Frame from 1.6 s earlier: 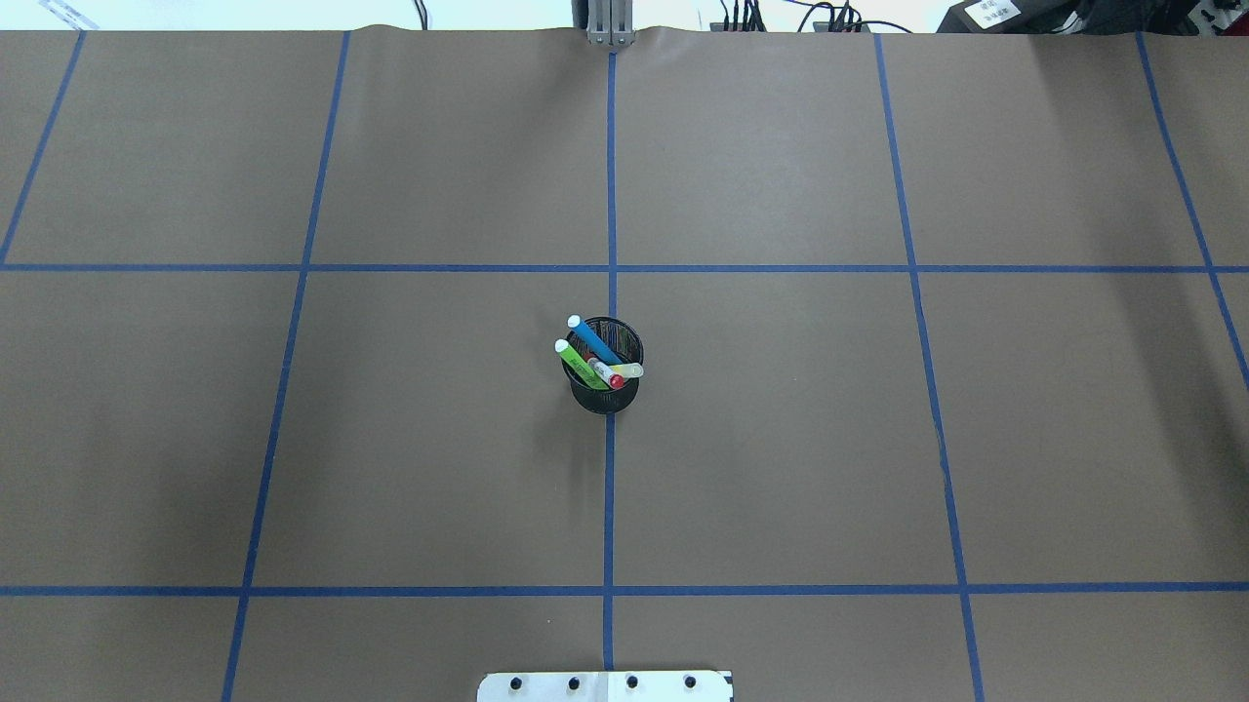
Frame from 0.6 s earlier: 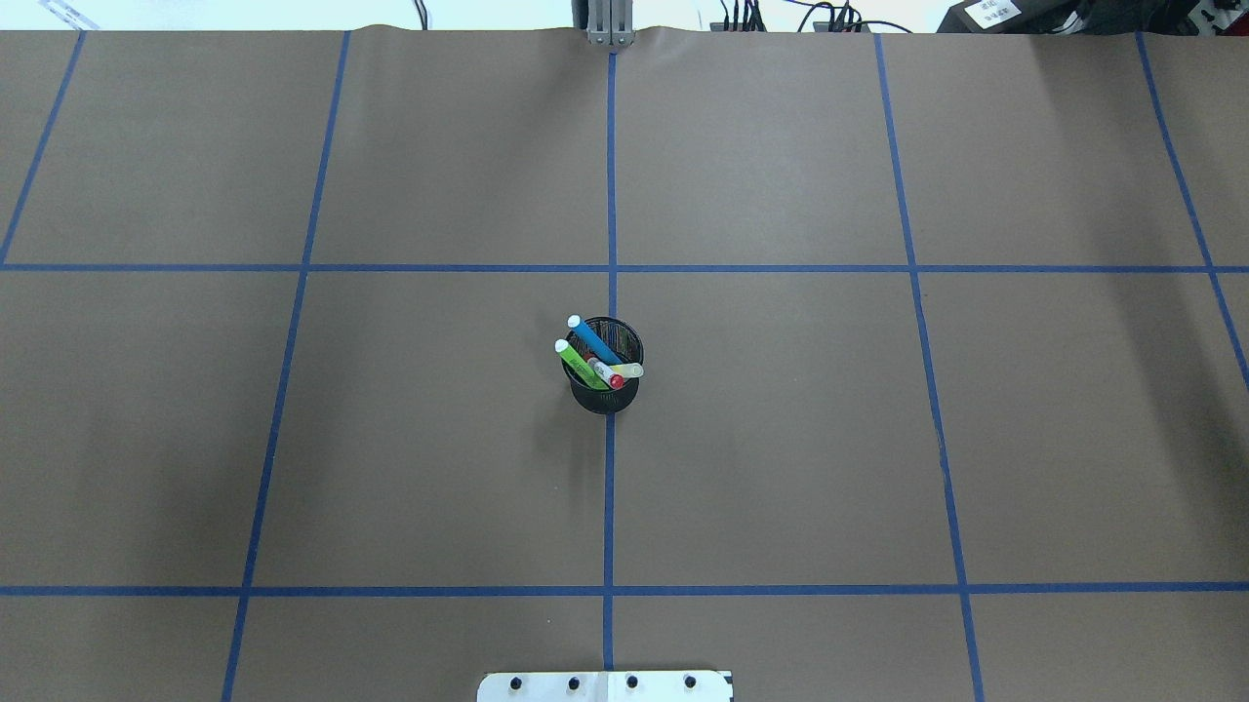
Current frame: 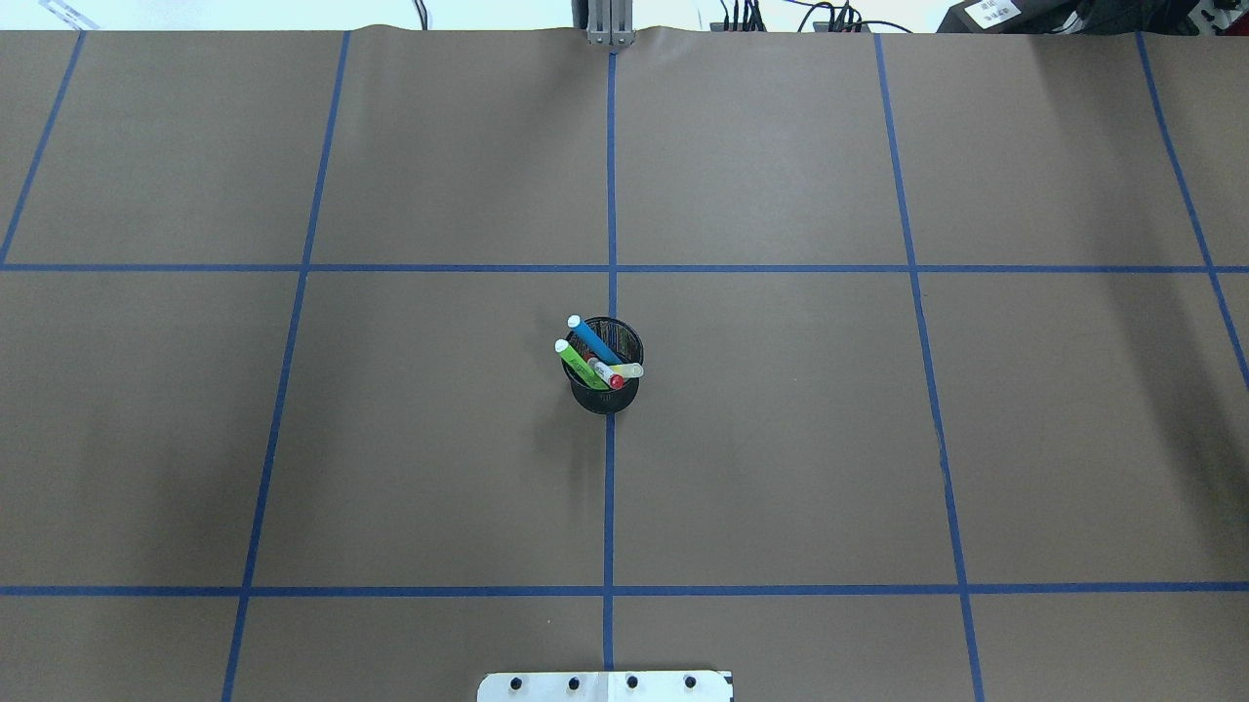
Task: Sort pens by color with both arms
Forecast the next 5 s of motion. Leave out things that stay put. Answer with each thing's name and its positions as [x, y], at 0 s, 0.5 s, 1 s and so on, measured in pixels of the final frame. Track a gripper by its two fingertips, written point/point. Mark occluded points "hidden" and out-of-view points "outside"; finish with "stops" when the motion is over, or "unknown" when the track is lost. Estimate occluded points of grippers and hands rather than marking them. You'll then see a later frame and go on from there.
robot's right gripper: outside [1160, 167]/[1224, 150] [976, 142]/[1042, 123] [816, 161]/[883, 137] [645, 228]/[717, 198] [569, 271]/[646, 241] [555, 269]/[625, 235] [554, 280]/[614, 236] [560, 304]/[615, 256] [566, 320]/[617, 273] [571, 319]/[613, 280]

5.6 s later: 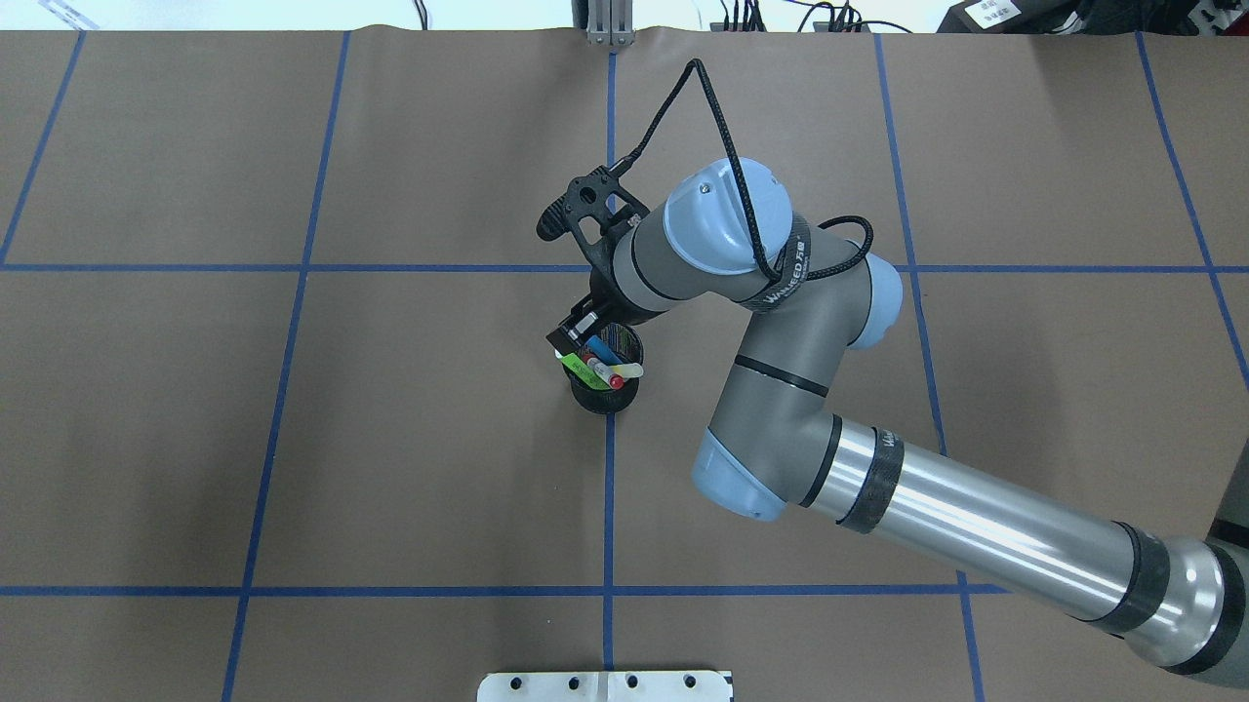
robot's right gripper: [561, 336]/[603, 297] [559, 339]/[600, 301] [563, 336]/[596, 306] [566, 334]/[594, 309] [563, 336]/[589, 313] [557, 334]/[583, 311] [559, 333]/[582, 312] [561, 330]/[579, 315] [563, 327]/[574, 318] [558, 318]/[569, 309] [571, 281]/[583, 273]

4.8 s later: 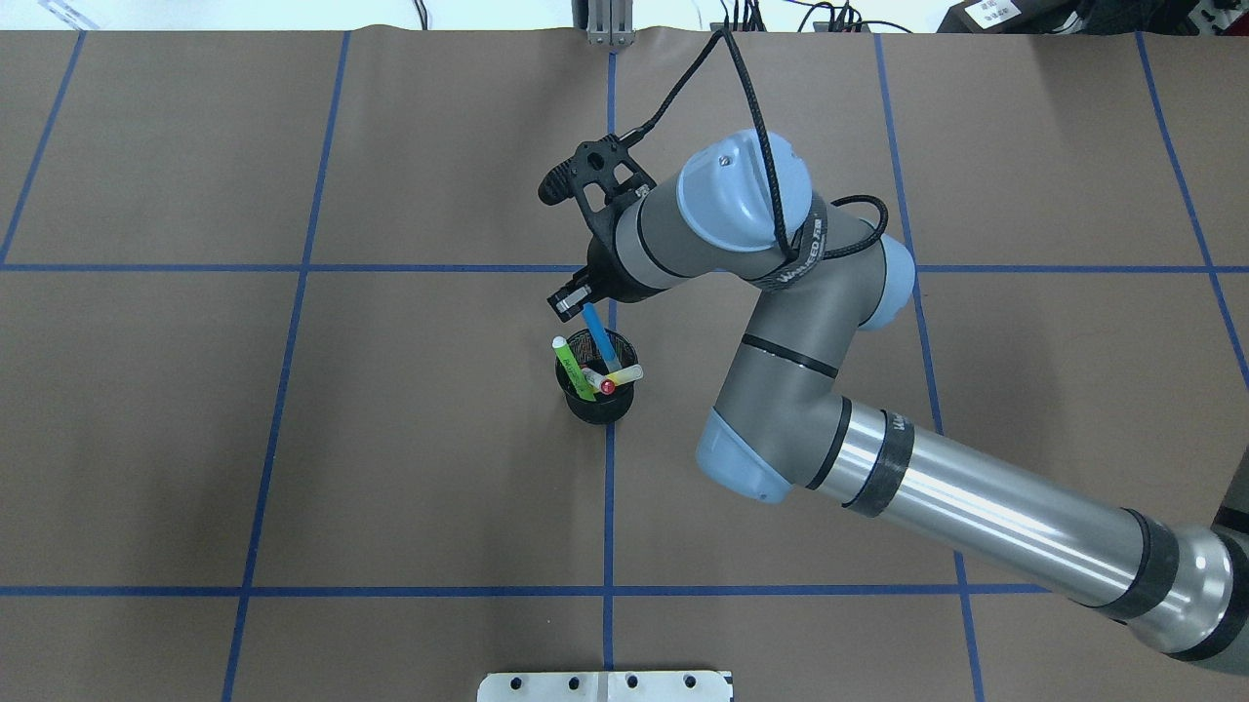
blue marker: [603, 343] [613, 305] [649, 263] [677, 260] [700, 272] [717, 287] [714, 318] stops
robot's left gripper: outside outside outside outside outside [176, 147]/[261, 118] [309, 192]/[393, 159] [389, 229]/[473, 194] [457, 293]/[538, 258] [496, 353]/[578, 312] [512, 364]/[586, 317]
robot's right gripper: [565, 296]/[577, 288] [577, 262]/[589, 254] [621, 210]/[635, 205] [666, 200]/[680, 200] [702, 215]/[716, 215] [705, 243]/[718, 243] [702, 272]/[715, 272] [691, 265]/[728, 264] [714, 174]/[784, 172] [735, 140]/[805, 139] [732, 140]/[803, 138]

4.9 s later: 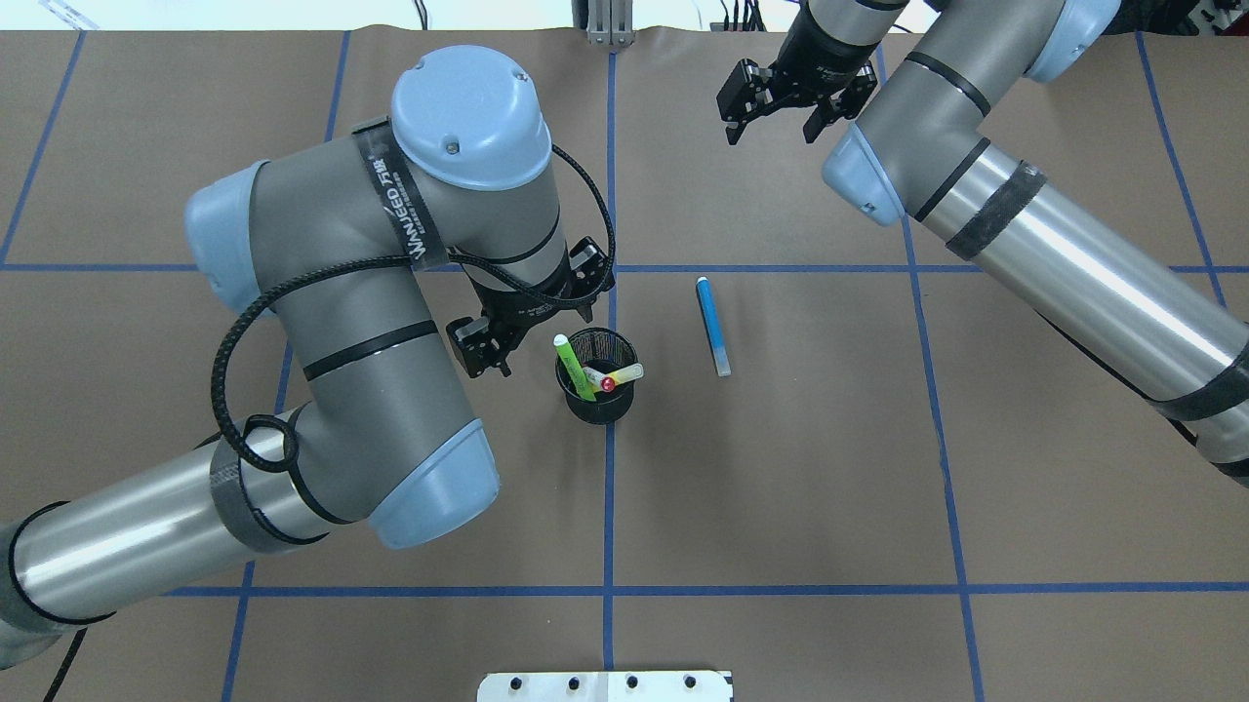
robot's left gripper: [509, 364]/[584, 317] [530, 351]/[609, 324] [537, 362]/[617, 348] [565, 384]/[640, 358] [570, 390]/[636, 367] [576, 390]/[629, 371] [573, 390]/[624, 374] [580, 389]/[617, 377] [584, 388]/[611, 380] stops

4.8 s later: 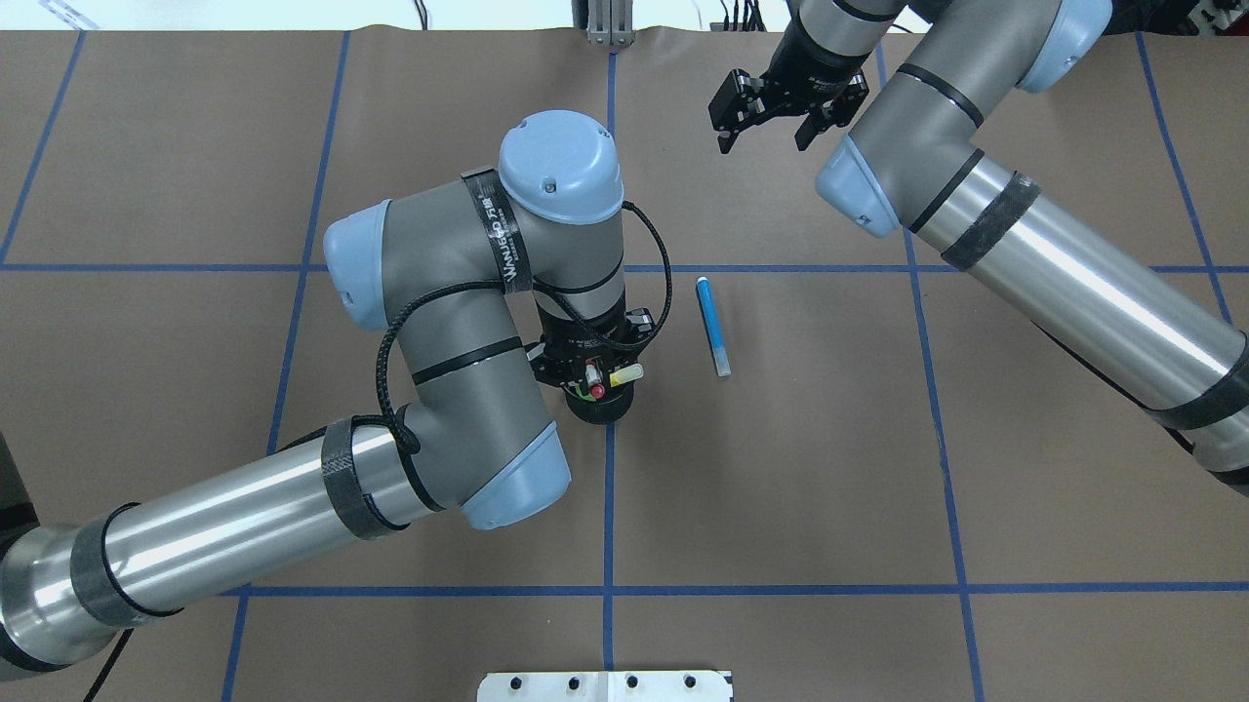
red and white marker: [591, 378] [596, 376] [601, 373] [598, 332] [600, 241] [621, 204] [648, 200] [664, 258] [677, 333] [699, 351] [675, 349]
robot's left gripper: [585, 388]/[606, 381] [589, 388]/[603, 383] [599, 386]/[614, 381] [594, 348]/[610, 342] [599, 255]/[615, 250] [643, 207]/[657, 203] [653, 218]/[666, 214] [646, 238]/[660, 234] [647, 246]/[676, 238] [627, 216]/[678, 202] [459, 188]/[514, 181]
robot's right gripper: [725, 148]/[795, 145] [725, 148]/[795, 145] [725, 148]/[795, 145] [724, 148]/[795, 145] [724, 147]/[794, 145] [756, 141]/[826, 142] [770, 138]/[840, 140] [769, 139]/[838, 140] [765, 137]/[835, 139] [741, 129]/[812, 132] [660, 133]/[735, 140]

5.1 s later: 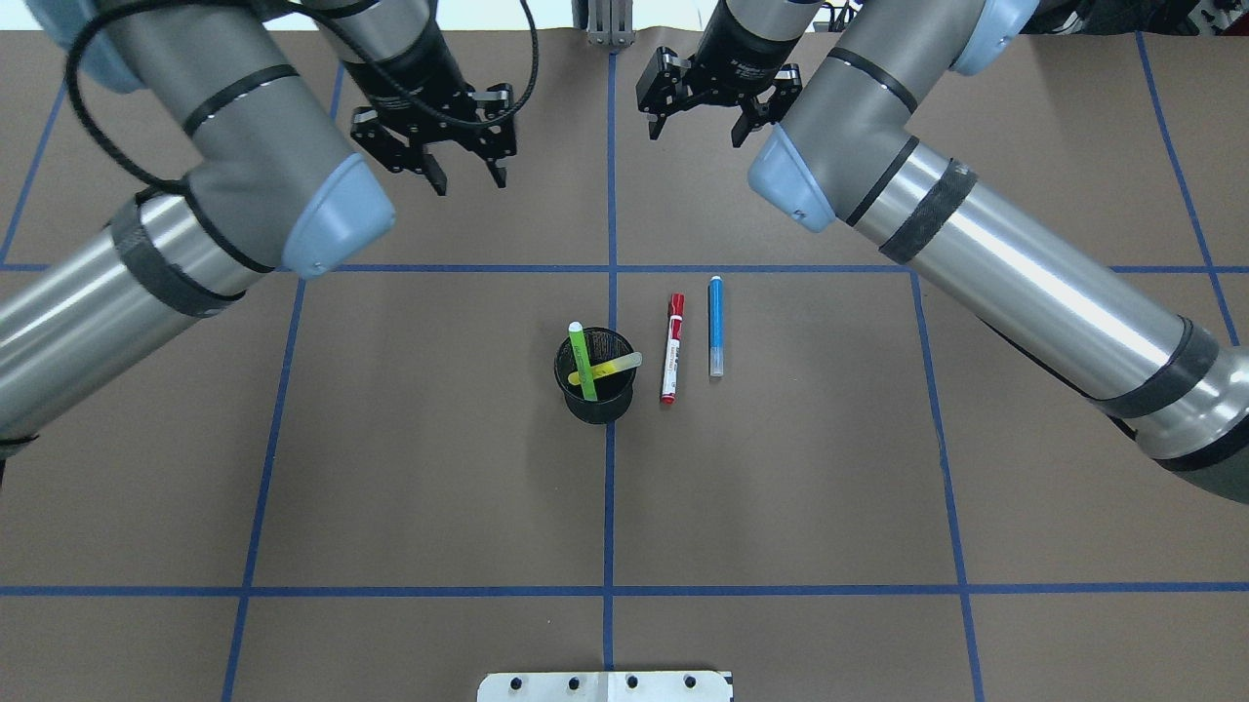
robot's left gripper: [432, 189]/[486, 183] [311, 212]/[367, 212] [269, 218]/[325, 221] [265, 219]/[321, 223] stops
robot's right gripper: [647, 136]/[724, 143] [566, 167]/[645, 169] [527, 198]/[604, 180] [510, 245]/[580, 210] [518, 311]/[582, 271] [527, 331]/[583, 296] [531, 330]/[591, 301] [537, 328]/[588, 306] [546, 325]/[575, 314] [551, 327]/[574, 319] [557, 328]/[575, 322]

